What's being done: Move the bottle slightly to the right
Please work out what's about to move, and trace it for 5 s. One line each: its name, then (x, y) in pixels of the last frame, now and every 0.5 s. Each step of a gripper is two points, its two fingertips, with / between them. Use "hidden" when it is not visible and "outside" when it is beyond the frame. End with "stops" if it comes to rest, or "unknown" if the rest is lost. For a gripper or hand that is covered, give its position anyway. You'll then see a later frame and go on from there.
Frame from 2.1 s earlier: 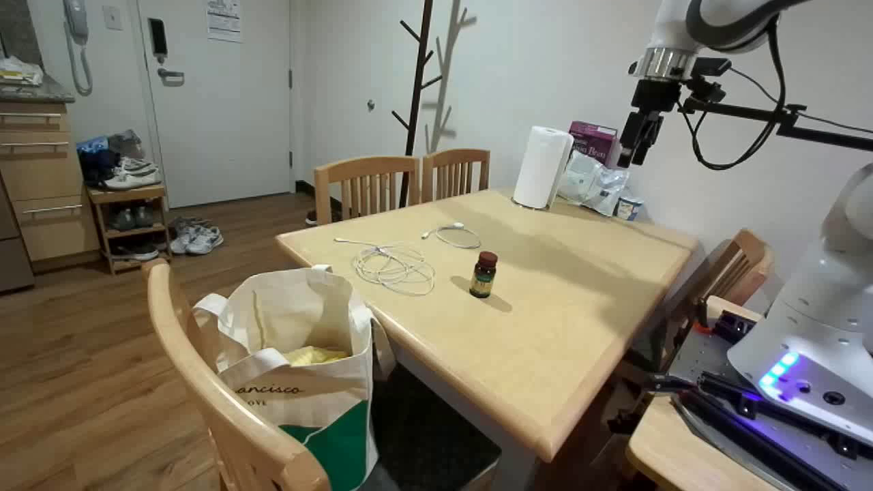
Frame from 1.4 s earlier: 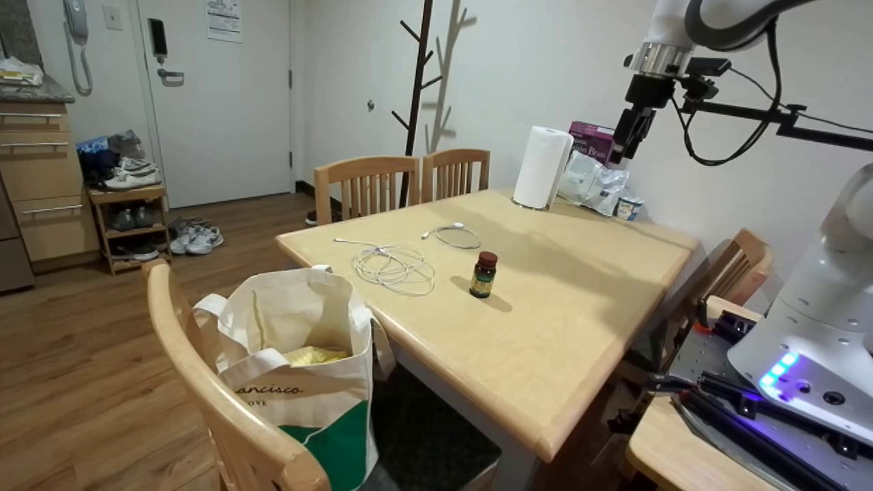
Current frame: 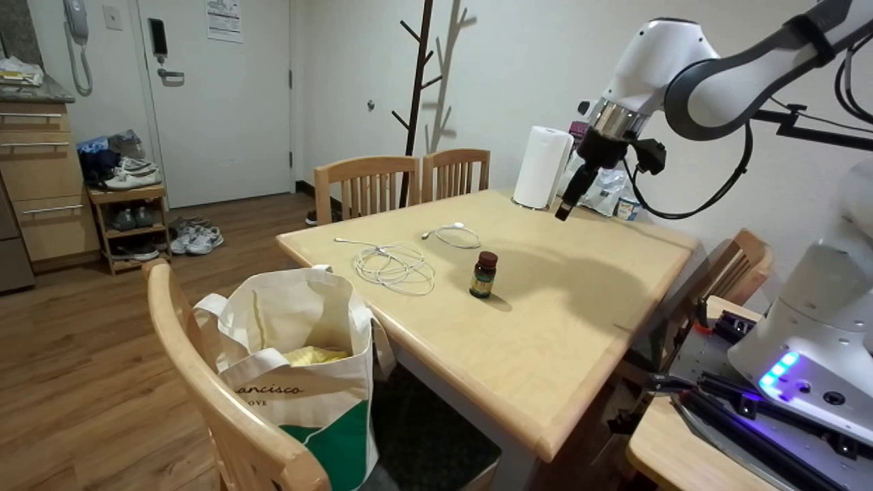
gripper: (570, 204)/(560, 218) (570, 214)/(559, 228) (566, 225)/(543, 237) (571, 223)/(540, 234) (572, 203)/(532, 213) (573, 186)/(529, 201) (575, 189)/(529, 198) (586, 186)/(539, 195) (570, 184)/(522, 186) (553, 185)/(508, 190) (556, 191)/(511, 196)

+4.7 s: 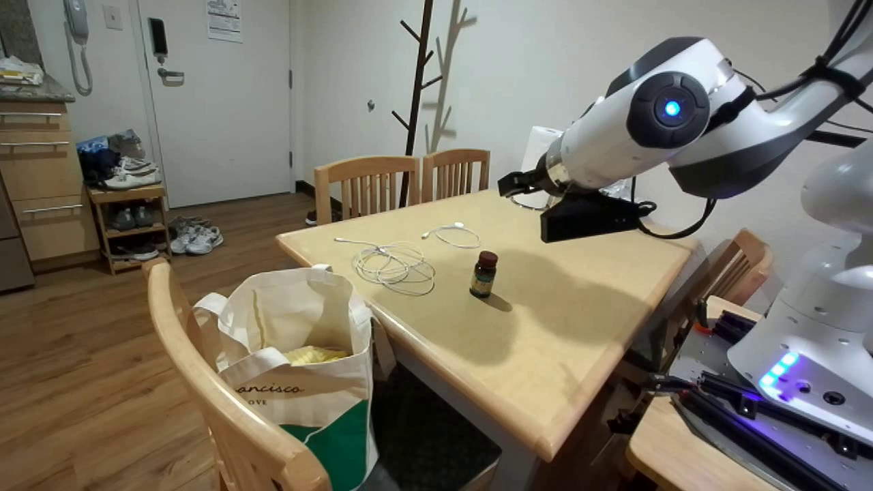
gripper: (553, 184)/(508, 189) (554, 204)/(511, 209) (535, 235)/(495, 240) (507, 265)/(469, 278) (478, 276)/(440, 289) (509, 284)/(472, 299) (508, 281)/(470, 292) (511, 284)/(473, 292) (506, 291)/(479, 292) (497, 292)/(490, 292) (508, 291)/(495, 291)

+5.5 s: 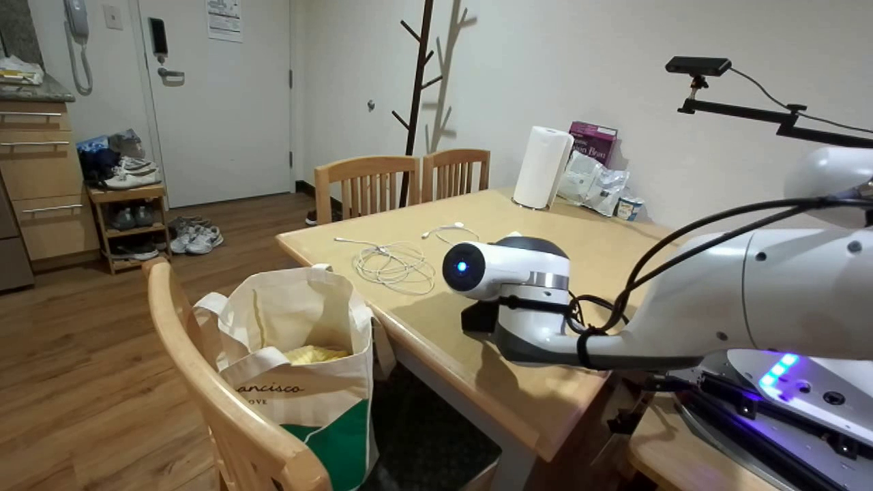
gripper: (529, 285)/(499, 283) (500, 281)/(462, 279) (502, 275)/(463, 274) (506, 261)/(472, 260) (500, 256)/(480, 255) (515, 254)/(495, 252) (557, 252)/(538, 250) (593, 255)/(575, 253) (598, 259)/(580, 255) (589, 281)/(561, 274) (574, 283)/(538, 274)

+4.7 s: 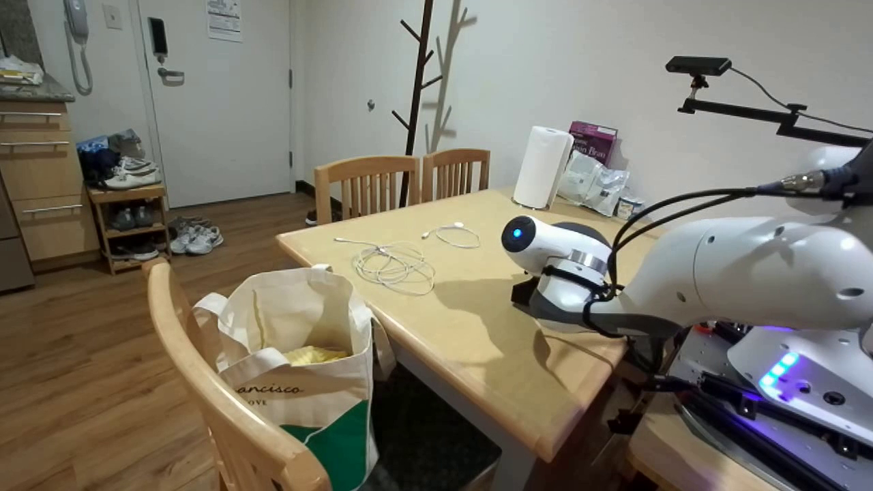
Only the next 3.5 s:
gripper: (589, 287)/(554, 278) (565, 270)/(528, 260) (553, 251)/(517, 243) (532, 263)/(498, 261) (492, 276)/(462, 285) (459, 243)/(433, 254) (517, 258)/(495, 274) (537, 260)/(517, 280)

